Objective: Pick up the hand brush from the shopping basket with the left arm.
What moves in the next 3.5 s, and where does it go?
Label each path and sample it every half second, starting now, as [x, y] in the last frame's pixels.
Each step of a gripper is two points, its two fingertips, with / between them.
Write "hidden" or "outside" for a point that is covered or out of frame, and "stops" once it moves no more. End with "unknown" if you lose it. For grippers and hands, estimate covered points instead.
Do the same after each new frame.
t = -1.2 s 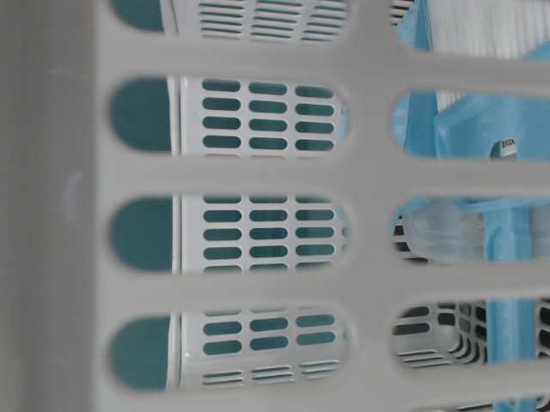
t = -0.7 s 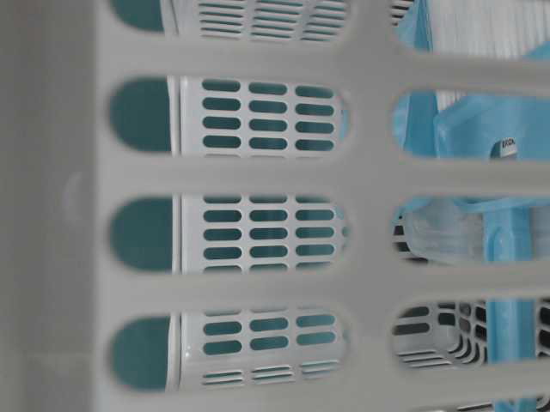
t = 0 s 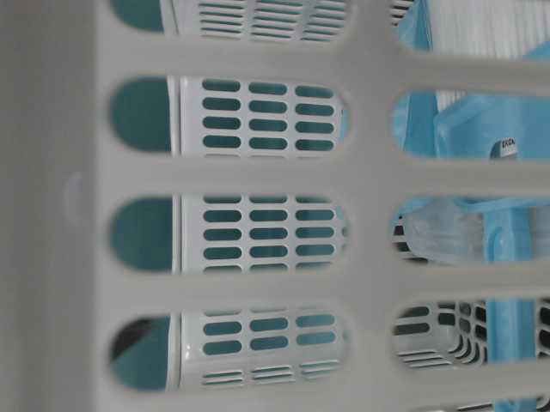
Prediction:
blue hand brush with white bristles: [500, 159] [500, 159] [500, 159] [500, 159] [500, 159] [492, 151] [471, 133] [451, 115]
blue dustpan: [455, 146] [455, 146] [455, 146] [455, 146] [455, 146] [445, 155] [421, 176] [396, 197]
black robot gripper: [155, 321]/[129, 299] [270, 315]/[244, 290] [447, 312]/[421, 290] [548, 320]/[534, 297] [548, 334]/[548, 308] [529, 324]/[523, 300] [480, 297]/[461, 277] [431, 270]/[399, 255]

